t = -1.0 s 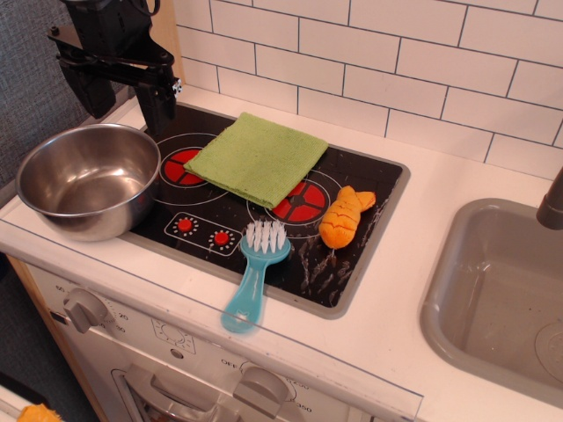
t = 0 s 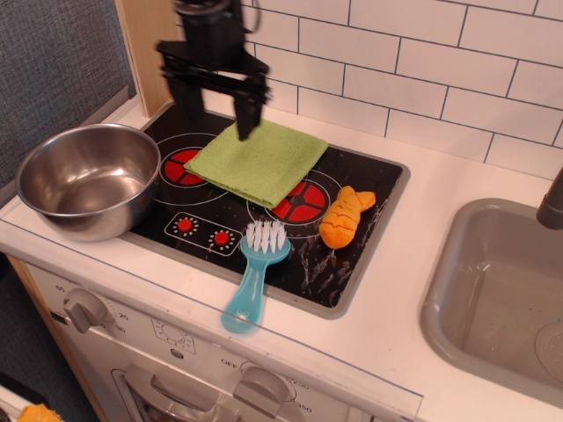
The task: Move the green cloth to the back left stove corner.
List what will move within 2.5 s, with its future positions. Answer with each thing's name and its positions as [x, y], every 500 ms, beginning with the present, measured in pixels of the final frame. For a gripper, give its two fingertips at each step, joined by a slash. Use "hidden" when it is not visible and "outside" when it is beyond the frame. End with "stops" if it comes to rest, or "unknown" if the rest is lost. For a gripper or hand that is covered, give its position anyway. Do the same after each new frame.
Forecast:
green cloth: [257, 159] [245, 154] [226, 144] [207, 136] [190, 131] [184, 129]
black robot gripper: [193, 120]/[245, 139] [202, 130]/[252, 149] [190, 127]/[239, 143] [177, 122]/[225, 136] [158, 111]/[204, 118] [146, 82]/[194, 89]

